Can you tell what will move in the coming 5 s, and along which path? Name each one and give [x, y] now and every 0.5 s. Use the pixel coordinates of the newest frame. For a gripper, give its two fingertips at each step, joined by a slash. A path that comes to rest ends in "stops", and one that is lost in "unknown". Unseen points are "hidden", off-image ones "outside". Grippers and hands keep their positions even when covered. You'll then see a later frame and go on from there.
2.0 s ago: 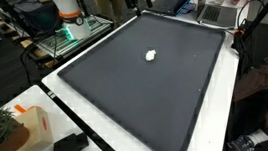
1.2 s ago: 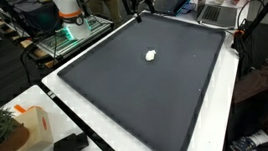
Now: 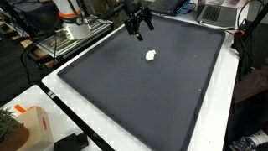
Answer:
gripper: [142, 40]/[152, 30] [127, 49]/[142, 39] [121, 58]/[136, 48] [132, 53]/[145, 44] [131, 53]/[145, 46] [142, 41]/[155, 35] [152, 36]/[162, 30] [151, 38]/[161, 32] [146, 41]/[156, 35] [142, 44]/[152, 39] [140, 46]/[152, 40]

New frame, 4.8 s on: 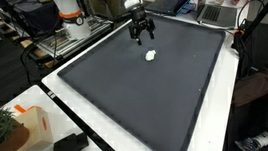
gripper: [142, 45]/[153, 39] [138, 48]/[150, 43] [141, 48]/[152, 42] [142, 47]/[154, 40] [138, 50]/[150, 43] [144, 43]/[156, 35] [143, 44]/[155, 36] [141, 45]/[153, 37] [140, 39]/[153, 32] [144, 16]/[159, 12] [147, 12]/[162, 7]

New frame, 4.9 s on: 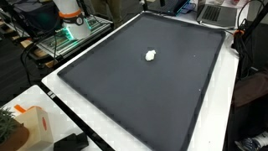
gripper: [147, 11]/[163, 6] [146, 21]/[160, 16] [147, 31]/[161, 24] [154, 23]/[161, 17] [148, 23]/[163, 17] [147, 27]/[163, 21] [149, 33]/[165, 26] [149, 38]/[166, 31] [147, 47]/[163, 41] [140, 56]/[157, 51] [138, 56]/[154, 53]

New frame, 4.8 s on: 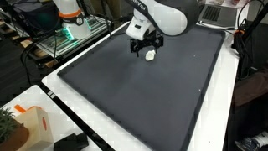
gripper: [138, 57]/[154, 53] [139, 54]/[155, 50] [142, 50]/[159, 46] [141, 52]/[158, 48] [138, 54]/[156, 51] [137, 55]/[156, 52] [133, 61]/[152, 60] [133, 54]/[151, 52] [129, 30]/[146, 25] [133, 10]/[147, 3] [130, 8]/[144, 3]

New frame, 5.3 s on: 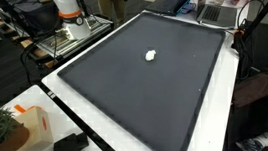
white plastic dough scraper: hidden hidden hidden hidden hidden hidden hidden hidden hidden [138, 1] [129, 13]
gripper: [127, 2]/outside outside outside outside outside outside outside outside outside outside [127, 12]/[128, 11]

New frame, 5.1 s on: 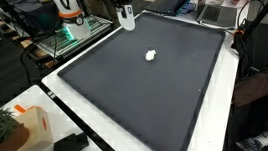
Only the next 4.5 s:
white plastic dough scraper: [126, 18] [134, 28] [142, 38] [144, 40] [146, 42] [148, 47] [149, 41] [148, 43] stops
gripper: [125, 19]/[126, 19] [129, 26]/[130, 25] [140, 39]/[141, 38] [143, 40]/[143, 40] [145, 42]/[145, 42] [147, 48]/[147, 48] [149, 41]/[149, 41] [147, 43]/[148, 43] stops

